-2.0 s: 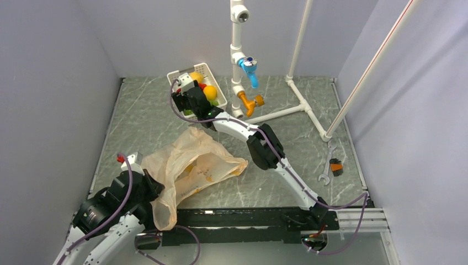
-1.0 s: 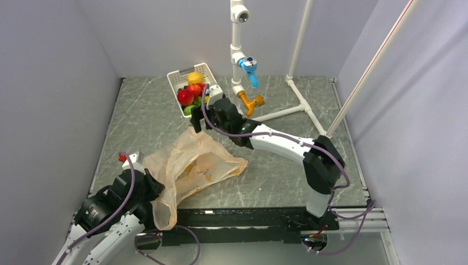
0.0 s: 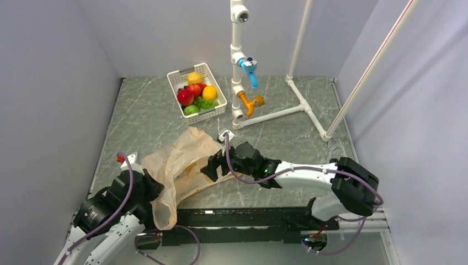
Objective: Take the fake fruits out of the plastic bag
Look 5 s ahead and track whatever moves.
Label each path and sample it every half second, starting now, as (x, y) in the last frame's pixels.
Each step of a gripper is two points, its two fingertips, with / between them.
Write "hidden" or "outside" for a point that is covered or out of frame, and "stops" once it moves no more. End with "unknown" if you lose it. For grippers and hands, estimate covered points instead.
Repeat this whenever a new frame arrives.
translucent orange plastic bag: (189, 170) (184, 167) (181, 165) (183, 165) (188, 168) (192, 171) (191, 169) (188, 166) (182, 165) (177, 167) (196, 165)
robot's left gripper: (163, 186)/(163, 186) (162, 185)/(162, 185) (162, 185)/(162, 185) (170, 180)/(170, 180) (171, 188)/(171, 188) (170, 190)/(170, 190) (168, 184)/(168, 184) (171, 182)/(171, 182) (170, 186)/(170, 186) (164, 190)/(164, 190) (191, 163)/(191, 163)
robot's right gripper: (201, 170)/(213, 156) (188, 175)/(196, 165) (168, 170)/(180, 158) (185, 163)/(201, 153) (222, 152)/(241, 147) (187, 174)/(202, 160) (173, 175)/(188, 161) (162, 172)/(176, 157) (158, 170)/(163, 163) (175, 163)/(176, 162) (189, 157)/(190, 155)

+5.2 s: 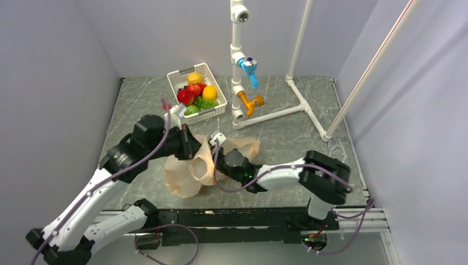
translucent orange plastic bag: (205, 163) (205, 176) (207, 175) (206, 169) (203, 164) (200, 162) (196, 164) (190, 166) (192, 162) (192, 159) (199, 164)
robot's left gripper: (208, 151)/(208, 151) (188, 185)/(188, 185) (183, 188)/(183, 188) (186, 185)/(186, 185) (186, 186)/(186, 186) (184, 187)/(184, 187) (176, 189)/(176, 189) (173, 189)/(173, 189) (180, 179)/(180, 179) (182, 178)/(182, 178) (177, 184)/(177, 184)
robot's right gripper: (194, 156)/(196, 154) (208, 161)/(215, 155) (203, 169)/(218, 158) (198, 156)/(216, 147) (187, 151)/(205, 140) (186, 148)/(197, 140) (190, 149)/(193, 146) (183, 152)/(193, 144) (167, 154)/(181, 141) (172, 147)/(182, 139) (204, 141)/(216, 135)

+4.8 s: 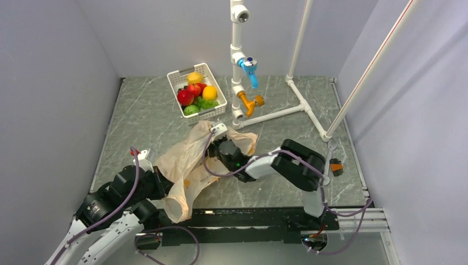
translucent orange plastic bag: (197, 164) (202, 164) (193, 170) (196, 170) (201, 168) (205, 172) (207, 175) (208, 175) (208, 175) (202, 171) (185, 158)
dark maroon fake fruit: hidden hidden (197, 176) (193, 176) (198, 165) (208, 166) (212, 173) hidden hidden hidden (226, 152)
robot's left gripper: (176, 185)/(176, 185) (182, 181)/(182, 181) (174, 171)/(174, 171) (177, 172)/(177, 172) (182, 176)/(182, 176) (187, 176)/(187, 176) (192, 184)/(192, 184) (192, 184)/(192, 184) (192, 184)/(192, 184) (190, 185)/(190, 185) (167, 158)/(167, 158)
robot's right gripper: (199, 142)/(211, 135) (199, 157)/(210, 149) (196, 184)/(202, 173) (196, 189)/(196, 176) (197, 166)/(203, 156) (208, 173)/(218, 164) (212, 181)/(227, 167) (205, 176)/(218, 164) (201, 177)/(213, 164) (202, 172)/(213, 160) (215, 157)/(227, 144)

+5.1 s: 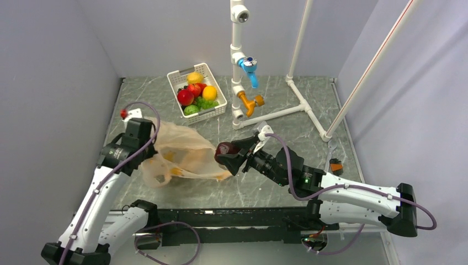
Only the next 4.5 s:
translucent orange plastic bag: (180, 154) (140, 143) (133, 142) stops
dark maroon fake fruit: (226, 152) (214, 145) hidden hidden hidden hidden (214, 97) stops
robot's left gripper: (147, 150)/(147, 150) (123, 149)/(123, 149) (105, 154)/(129, 144) (114, 147)/(139, 139) (116, 144)/(141, 137) (117, 143)/(142, 137) (118, 143)/(143, 137) (122, 142)/(148, 137) (142, 143)/(164, 140) (125, 142)/(144, 142)
robot's right gripper: (219, 154)/(231, 142) (209, 149)/(223, 138) (193, 132)/(207, 122) (186, 111)/(198, 102) (200, 93)/(212, 86) (202, 97)/(217, 87) (195, 104)/(209, 91) (205, 118)/(225, 105) (252, 136)/(275, 125) (312, 130)/(336, 127)

